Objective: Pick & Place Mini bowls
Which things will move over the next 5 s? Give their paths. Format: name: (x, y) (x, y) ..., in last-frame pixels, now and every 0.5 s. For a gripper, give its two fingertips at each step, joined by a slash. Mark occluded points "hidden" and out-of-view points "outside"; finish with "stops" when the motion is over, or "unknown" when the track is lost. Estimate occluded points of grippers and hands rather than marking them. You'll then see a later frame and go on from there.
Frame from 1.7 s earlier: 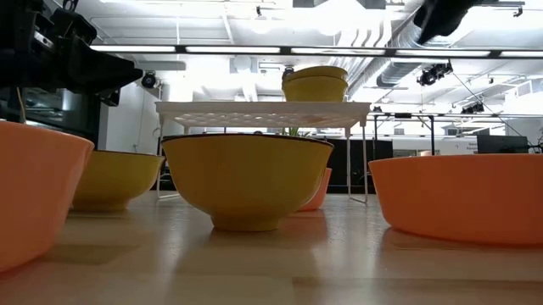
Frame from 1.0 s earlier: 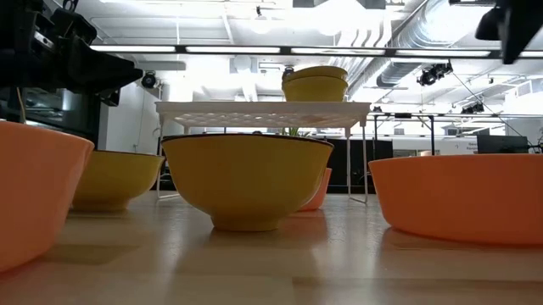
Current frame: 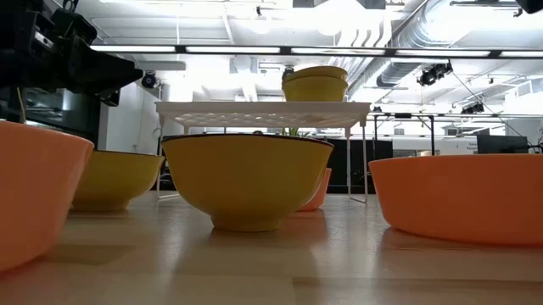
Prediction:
yellow bowl: hidden hidden hidden hidden hidden hidden hidden (495, 3) (398, 9) (327, 21) (319, 46)
robot's right gripper: outside outside outside outside outside outside outside outside (416, 10)/(416, 10) (350, 22)/(350, 22) (334, 50)/(334, 50)

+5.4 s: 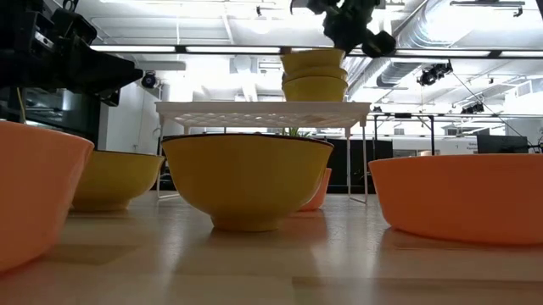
yellow bowl: (313, 66) (312, 73) (311, 80) (310, 83) (310, 83) (310, 83) (309, 80) stops
robot's right gripper: (337, 63)/(337, 63) (336, 70)/(336, 70) (336, 74)/(336, 74) (332, 76)/(336, 79) (364, 64)/(376, 69) (420, 95)/(430, 99) (424, 149)/(429, 153) (426, 164)/(431, 166) (438, 155)/(449, 157) (451, 161)/(467, 160) (448, 185)/(465, 185)

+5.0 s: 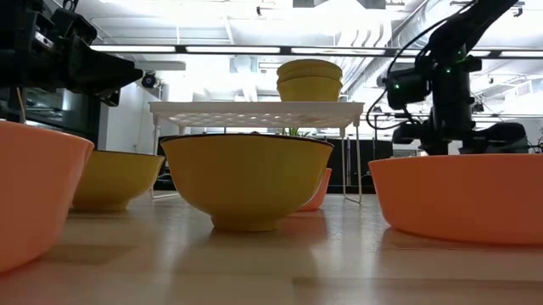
orange bowl: hidden hidden hidden (467, 147) (475, 132) (478, 103) (456, 69) (408, 41) (367, 33) (350, 40) (346, 39)
robot's left gripper: (141, 74)/(135, 67) (141, 74)/(134, 67) (141, 74)/(134, 67) (141, 74)/(134, 67) (141, 74)/(134, 67) (142, 75)/(135, 68) (149, 82)/(146, 76) (137, 60)/(129, 53) (135, 34)/(126, 28) (150, 29)/(136, 26) (197, 10)/(181, 18)
robot's right gripper: (448, 185)/(465, 185) (455, 187)/(464, 187) (465, 183)/(466, 183) (490, 157)/(490, 157) (505, 138)/(505, 138) (508, 124)/(508, 124) (510, 100)/(510, 100) (447, 58)/(448, 58) (415, 60)/(415, 60) (389, 69)/(389, 69) (390, 61)/(390, 61)

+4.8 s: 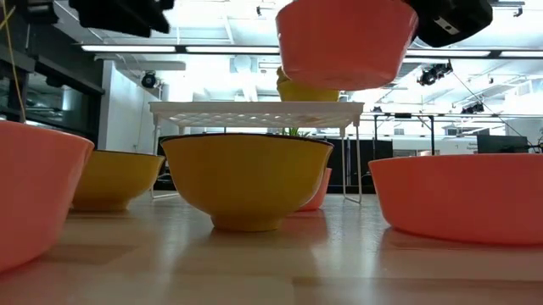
orange bowl: (345, 42) (347, 36) (344, 31) (343, 32) (344, 45) (345, 58) (344, 58) (337, 41) (335, 33) stops
robot's left gripper: (172, 25)/(158, 28) outside outside outside outside/(254, 1) outside/(261, 3) (272, 6)/(272, 1) outside outside outside (298, 5)/(304, 2)
robot's right gripper: (388, 64)/(388, 64) (389, 61)/(389, 61) (407, 72)/(407, 72) (377, 49)/(377, 49) (385, 46)/(385, 46) (386, 66)/(386, 66) (374, 62)/(374, 62) (365, 41)/(365, 41) (360, 33)/(360, 33) (356, 29)/(356, 29) (360, 31)/(360, 31)

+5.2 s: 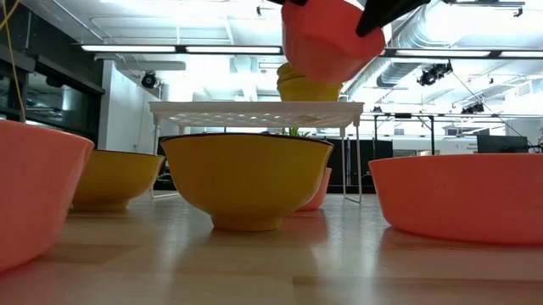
orange bowl: (333, 36) (326, 27) (317, 22) (294, 37) (259, 37) (224, 36) (217, 58) (222, 77) (216, 88) (213, 95) (216, 97)
robot's left gripper: (295, 8)/(301, 6) (288, 17)/(293, 16) (288, 21)/(288, 21) (286, 27)/(286, 27) (235, 14)/(235, 14) (222, 41)/(222, 41) (217, 66)/(217, 66) (219, 83)/(219, 83) (208, 91)/(208, 91) (210, 101)/(210, 101) (215, 100)/(215, 99)
robot's right gripper: (360, 31)/(360, 31) (357, 10)/(357, 10) outside outside outside outside outside outside outside stops

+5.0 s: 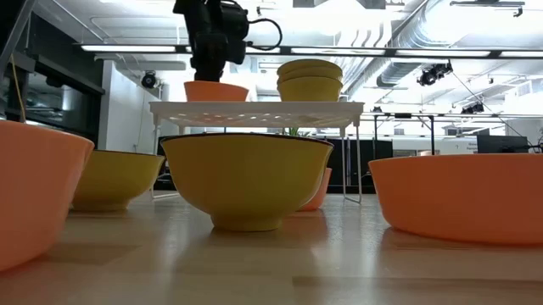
orange bowl: (473, 198) (473, 198) (473, 198) (473, 198) (473, 198) (473, 198) (473, 198) (473, 198) (486, 198) (493, 155) (492, 82)
robot's left gripper: (215, 100)/(215, 99) (219, 99)/(219, 97) (220, 97)/(219, 91) (217, 67)/(214, 60) (210, 30)/(202, 23) (208, 2)/outside outside outside outside outside outside
robot's right gripper: outside outside outside outside (454, 13)/(482, 27) (517, 60)/outside (529, 92)/outside (538, 174)/outside outside outside outside

